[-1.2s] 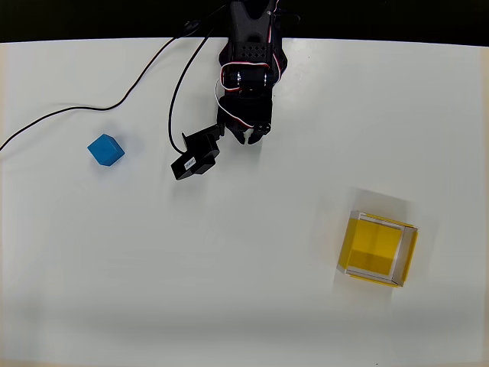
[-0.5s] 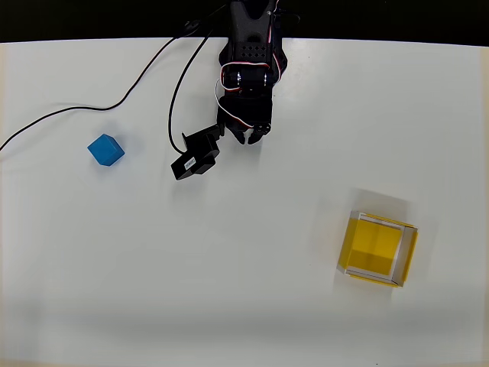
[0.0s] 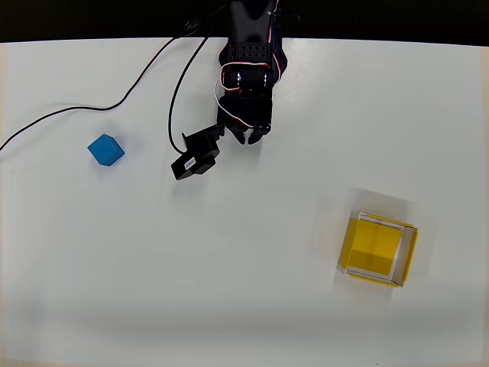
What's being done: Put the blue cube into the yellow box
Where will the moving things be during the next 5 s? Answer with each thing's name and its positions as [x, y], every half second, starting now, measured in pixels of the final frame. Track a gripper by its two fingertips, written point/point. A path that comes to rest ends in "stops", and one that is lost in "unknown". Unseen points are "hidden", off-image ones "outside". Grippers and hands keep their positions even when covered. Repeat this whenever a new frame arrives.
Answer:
blue cube: [106, 150] [106, 150] [106, 150] [106, 150] [106, 150] [106, 150] [106, 150] [104, 148] [100, 147] [102, 166] [152, 228]
gripper: [244, 143]/[244, 143] [245, 143]/[245, 143] [226, 140]/[239, 144] [139, 149]/[169, 170] [101, 125]/[132, 161] [95, 128]/[123, 166] [95, 132]/[120, 168] [91, 136]/[108, 162] [89, 139]/[100, 156] [84, 153]/[96, 170] [128, 241]/[150, 254]

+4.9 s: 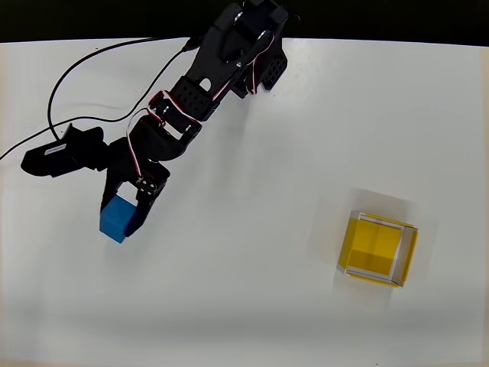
blue cube: [120, 219] [278, 267] [359, 297] [390, 280] [386, 256] [382, 252] [384, 249] [389, 248] stops
gripper: [105, 223]/[123, 238] [262, 281]/[290, 279] [347, 314]/[372, 305] [384, 296]/[405, 285] [380, 266]/[399, 257] [374, 264]/[393, 255] [370, 265]/[401, 253] [366, 301]/[383, 292] [257, 241]/[260, 241] [237, 182]/[237, 182] [240, 148]/[240, 148]

